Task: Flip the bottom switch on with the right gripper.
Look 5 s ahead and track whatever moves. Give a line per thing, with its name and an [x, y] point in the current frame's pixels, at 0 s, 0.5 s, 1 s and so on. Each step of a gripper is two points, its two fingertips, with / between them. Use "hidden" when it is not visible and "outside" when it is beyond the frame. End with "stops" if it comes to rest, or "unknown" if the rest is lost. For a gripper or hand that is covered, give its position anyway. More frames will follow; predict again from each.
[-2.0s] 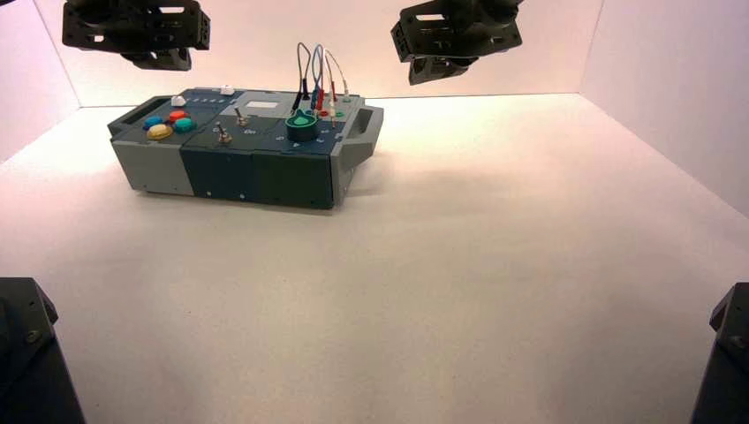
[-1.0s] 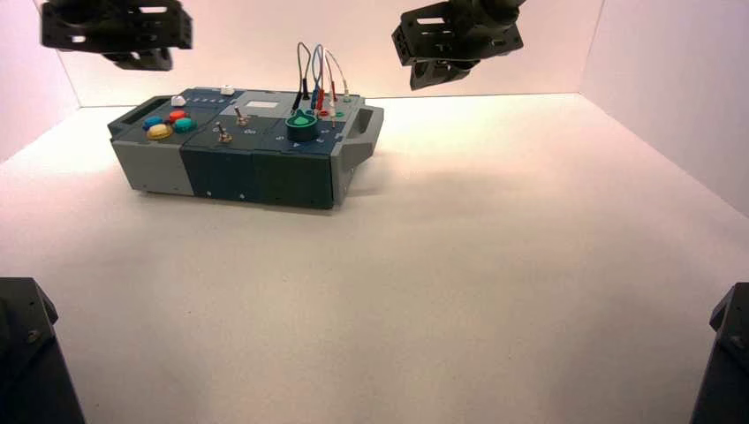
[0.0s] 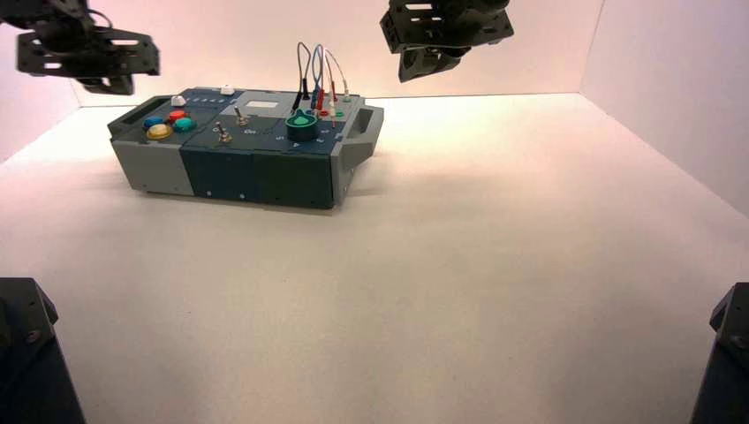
robot's left gripper: [132, 89]/[132, 89] [132, 104]/[132, 104] [152, 98]/[152, 98] [158, 110]/[158, 110] stops
robot's right gripper: [408, 74]/[408, 74] [405, 76]/[405, 76] [402, 78]/[403, 78] [381, 64]/[381, 64] [288, 90]/[288, 90] [232, 102]/[232, 102] [201, 110]/[202, 110] [200, 116]/[201, 116] [201, 119]/[202, 119] stops

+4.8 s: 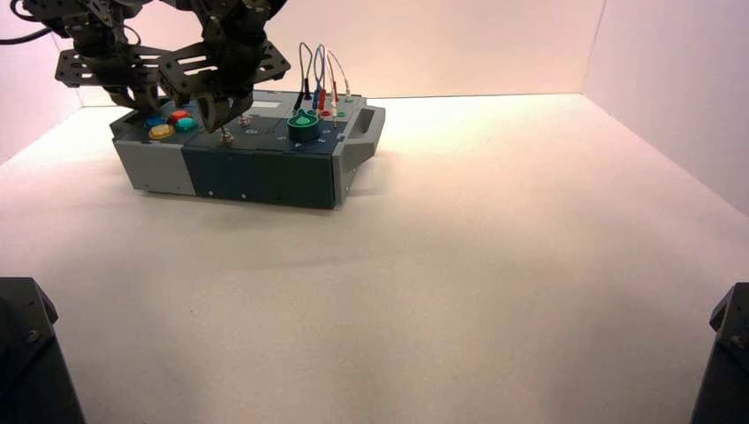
robot's right gripper: [207, 126]/[207, 126] [214, 118]/[214, 118] [221, 115]/[222, 115] [215, 110]/[216, 109] [212, 116]/[212, 116] [211, 119]/[211, 119] [212, 121]/[212, 121] [219, 120]/[219, 120] [214, 108]/[215, 108] [187, 108]/[188, 108] [194, 116]/[194, 116]

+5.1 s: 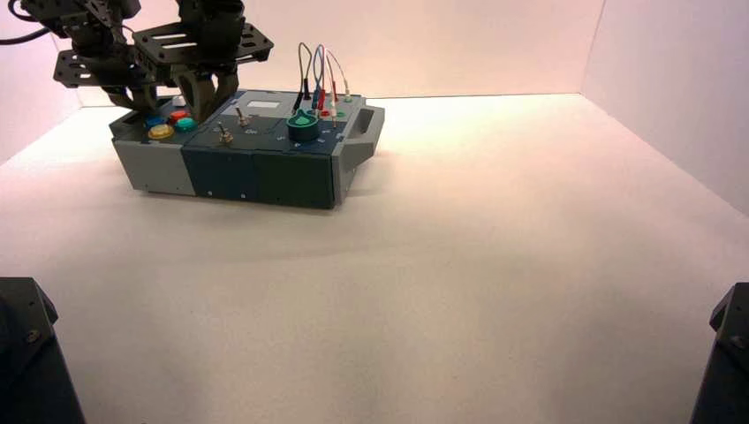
robot's right gripper: [194, 116]/[195, 116] [196, 118]/[197, 118] [204, 127]/[204, 127] [210, 132]/[210, 132] [206, 125]/[207, 125] [210, 111]/[211, 111] [212, 104]/[213, 104] [208, 105]/[208, 105] [207, 110]/[207, 110] [210, 118]/[210, 118] [214, 125]/[214, 125]

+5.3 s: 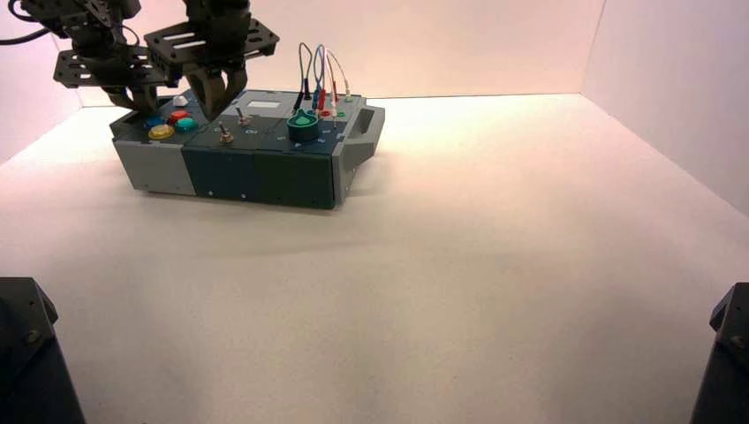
robot's right gripper: [208, 115]/[208, 115] [208, 111]/[209, 111] [212, 117]/[212, 117] [226, 122]/[227, 122] [233, 118]/[233, 117] [225, 106]/[225, 106] [217, 110]/[217, 110] [210, 116]/[211, 116] [213, 120]/[213, 120] [225, 122]/[226, 122] [237, 128]/[238, 128]

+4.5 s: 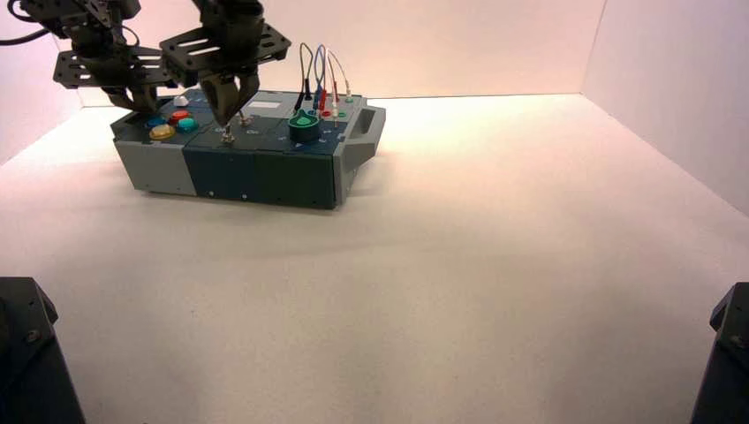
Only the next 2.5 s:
robot's right gripper: [225, 122]/[226, 122] [237, 128]/[238, 128] [238, 89]/[239, 89] [262, 77]/[262, 76] [303, 62]/[304, 62] [304, 64]/[305, 64]

